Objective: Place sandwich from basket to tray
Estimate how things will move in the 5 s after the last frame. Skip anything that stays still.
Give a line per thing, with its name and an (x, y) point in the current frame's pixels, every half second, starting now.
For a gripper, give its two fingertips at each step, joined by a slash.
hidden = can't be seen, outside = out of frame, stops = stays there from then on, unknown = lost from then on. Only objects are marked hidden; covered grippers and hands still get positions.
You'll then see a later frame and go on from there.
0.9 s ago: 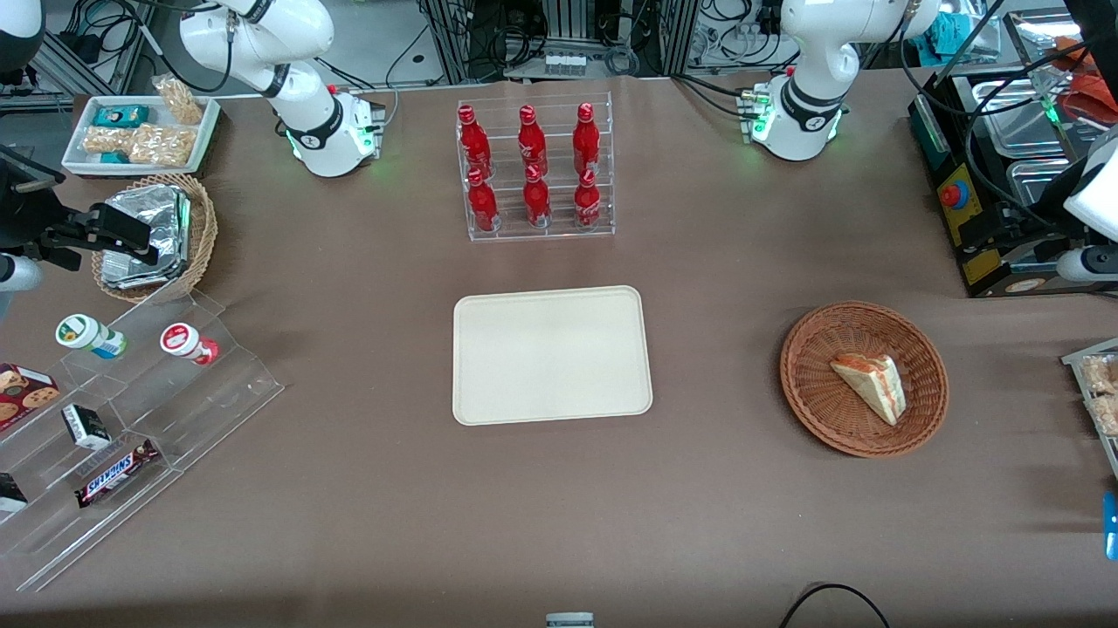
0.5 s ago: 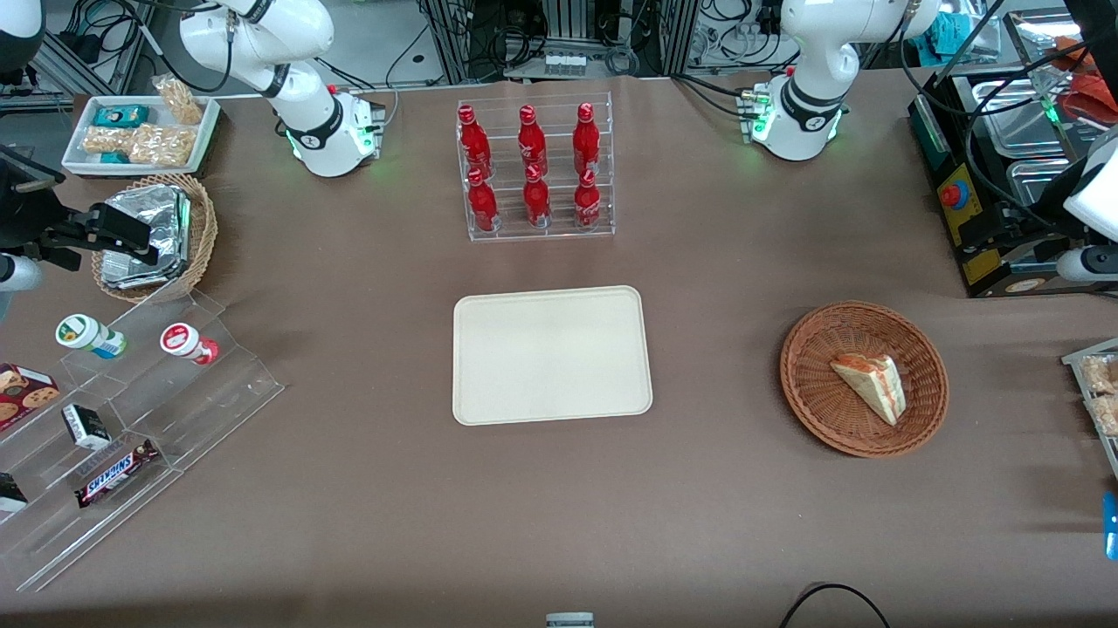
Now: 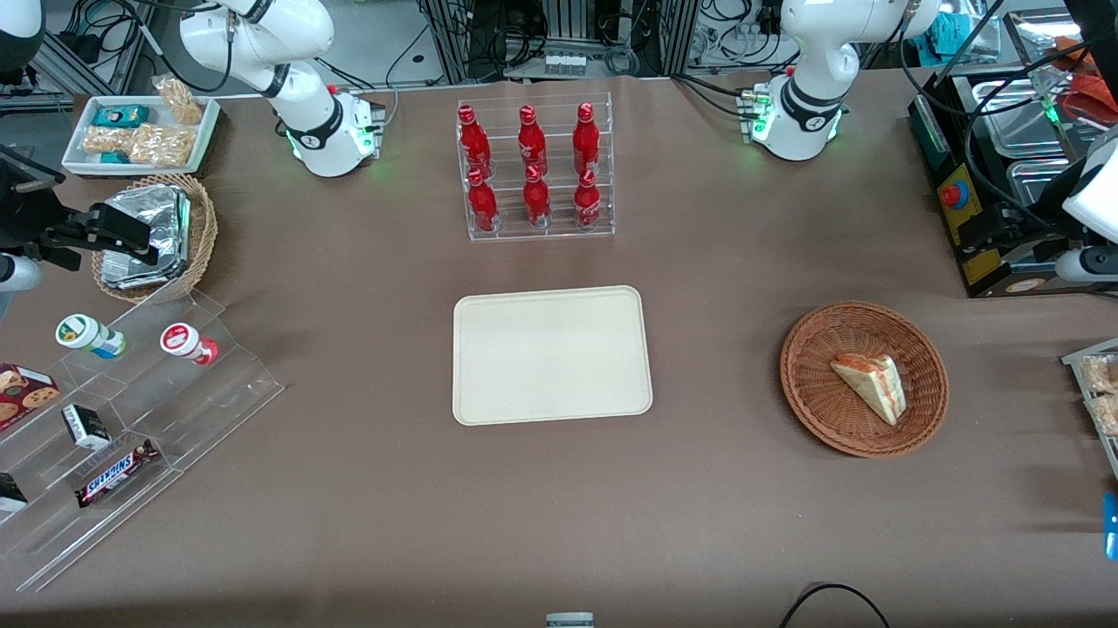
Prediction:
triangular sandwich: (872, 384) (872, 384) (872, 384) (872, 384) (872, 384) (847, 369) (714, 372) (594, 363) (554, 351) stops
gripper: (961, 257)/(1032, 255) (939, 270)/(1006, 269) (874, 343)/(927, 341) (864, 376)/(902, 352) (857, 380)/(880, 360) (848, 356)/(857, 351) (701, 348)/(709, 346) (585, 336)/(593, 335) (548, 325)/(555, 324) (540, 336)/(562, 333) (548, 320)/(597, 308)

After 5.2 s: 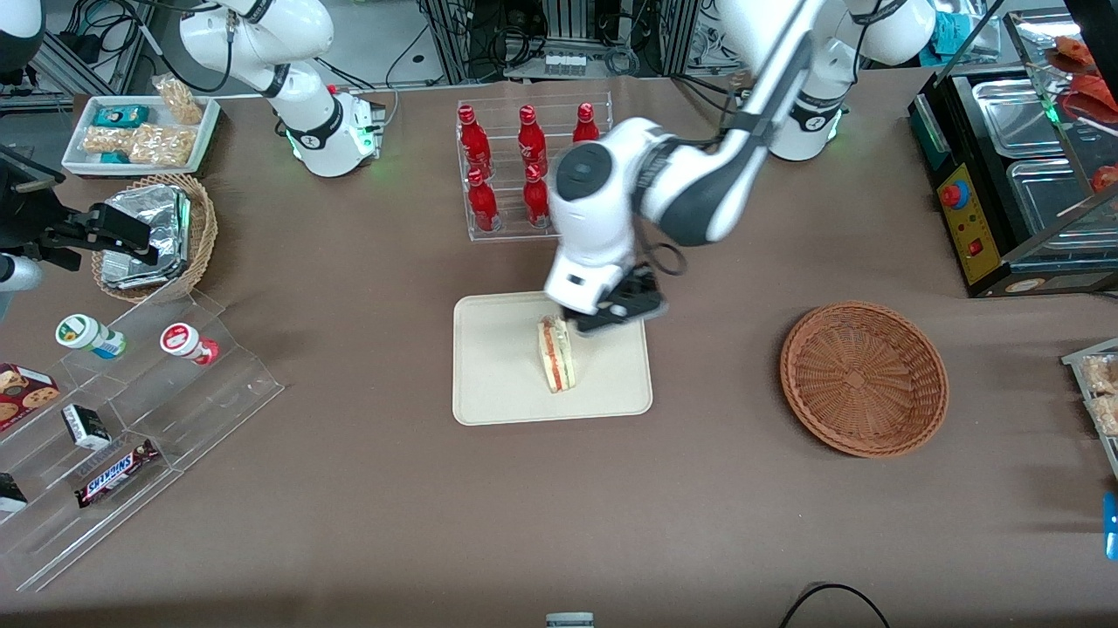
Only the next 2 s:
gripper: (587, 323)/(637, 307) (704, 322)/(759, 313) (815, 276)/(877, 276) (884, 258)/(953, 258) (923, 258)/(995, 255)

